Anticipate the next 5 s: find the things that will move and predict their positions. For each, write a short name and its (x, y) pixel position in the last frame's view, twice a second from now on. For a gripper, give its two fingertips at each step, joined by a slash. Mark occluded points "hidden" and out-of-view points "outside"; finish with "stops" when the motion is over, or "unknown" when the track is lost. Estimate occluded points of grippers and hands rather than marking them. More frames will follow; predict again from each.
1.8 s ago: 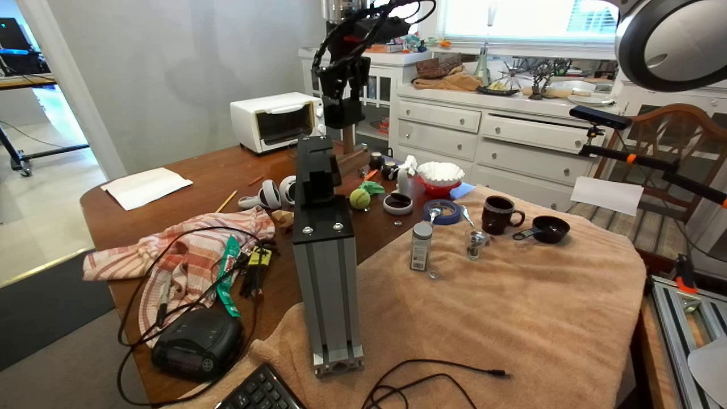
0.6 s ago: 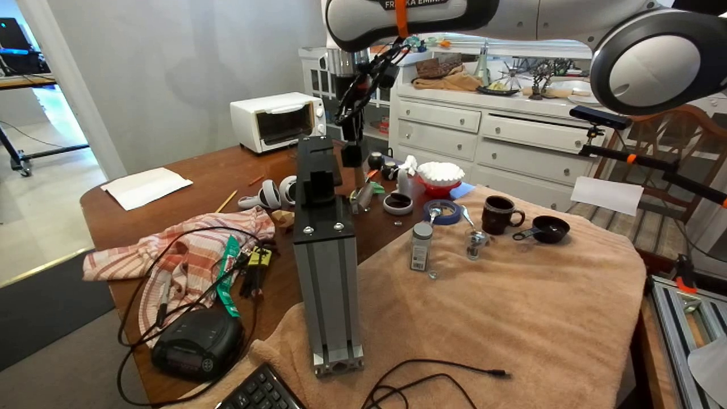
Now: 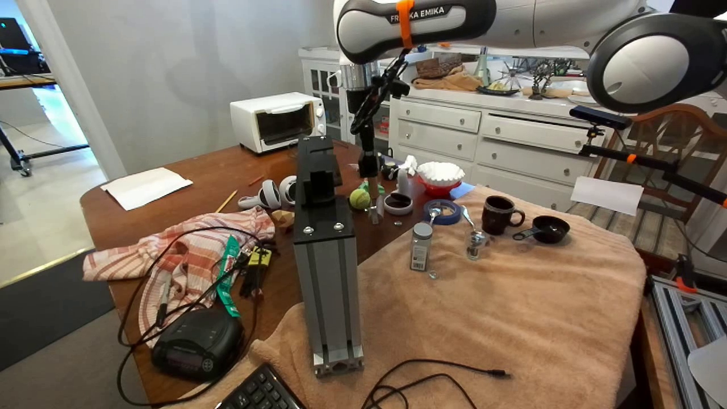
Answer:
wooden hand roller: (375, 198) (373, 201) (373, 201) (370, 205) (373, 208) (370, 209) (364, 211) (375, 212) (386, 212) (389, 214) (389, 217)
gripper: (371, 156)/(371, 163) (369, 161)/(371, 167) (374, 160)/(372, 167) (371, 164)/(367, 172) (377, 169)/(374, 176) (376, 168)/(371, 175) (372, 171)/(366, 179) (381, 170)/(377, 181) (391, 171)/(390, 182) (401, 171)/(402, 182) (395, 178)/(397, 188)

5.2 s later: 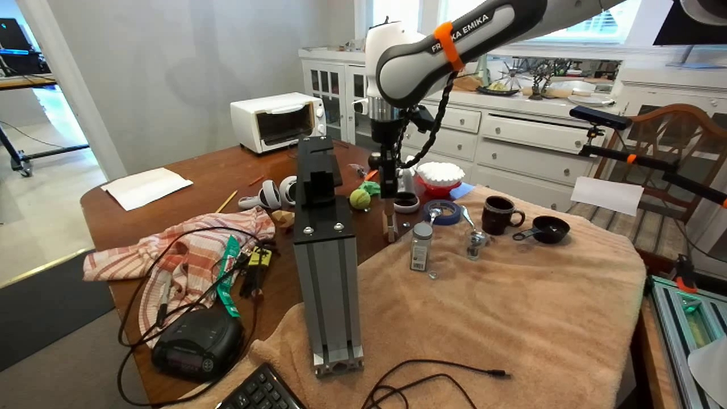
wooden hand roller: (390, 218) (378, 219) (368, 219) (363, 219) (359, 219) (380, 218) (394, 217) (383, 217) (366, 218) (366, 216) (388, 214)
gripper: (388, 180)/(390, 190) (375, 181)/(376, 190) (370, 183)/(370, 190) (366, 182)/(366, 189) (358, 183)/(358, 190) (374, 180)/(375, 187) (392, 179)/(394, 187) (384, 180)/(386, 187) (364, 182)/(364, 188) (364, 180)/(363, 187) (392, 177)/(392, 185)

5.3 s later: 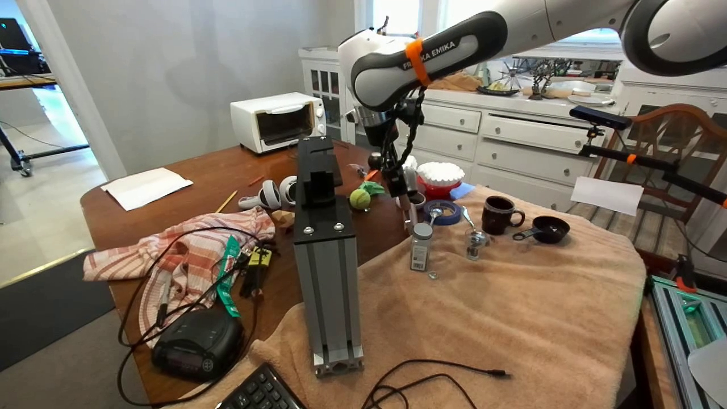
wooden hand roller: (406, 212) (395, 213) (376, 211) (391, 207) (386, 180) (380, 162) (371, 157) (359, 157) (351, 164) (347, 178) (346, 183)
gripper: (398, 178)/(399, 186) (389, 178)/(389, 186) (378, 176)/(375, 183) (392, 173)/(391, 178) (399, 145)/(401, 151) (385, 116)/(390, 123) (380, 114)/(385, 122) (368, 107)/(378, 114) (353, 110)/(364, 117) (342, 130)/(351, 137) (346, 137)/(353, 144)

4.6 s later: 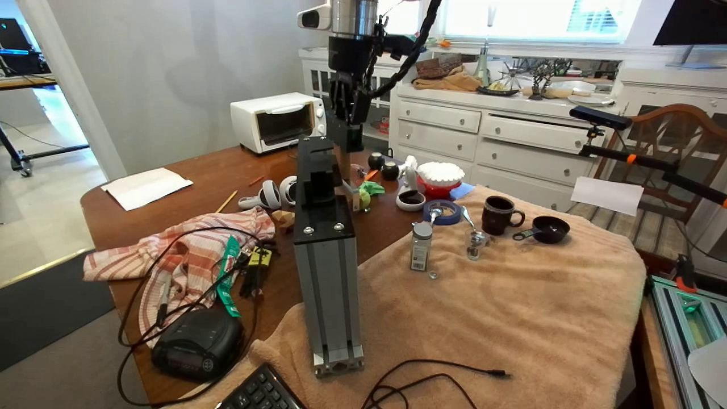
wooden hand roller: (346, 182) (346, 183) (341, 178) (334, 176) (328, 174) (324, 174) (324, 176) (325, 181) (331, 187) stops
gripper: (343, 134)/(352, 141) (345, 134)/(352, 141) (341, 127)/(346, 135) (333, 125)/(337, 133) (327, 123)/(331, 131) (321, 122)/(325, 130) (322, 123)/(327, 132) (321, 128)/(326, 137) (325, 138)/(331, 146) stops

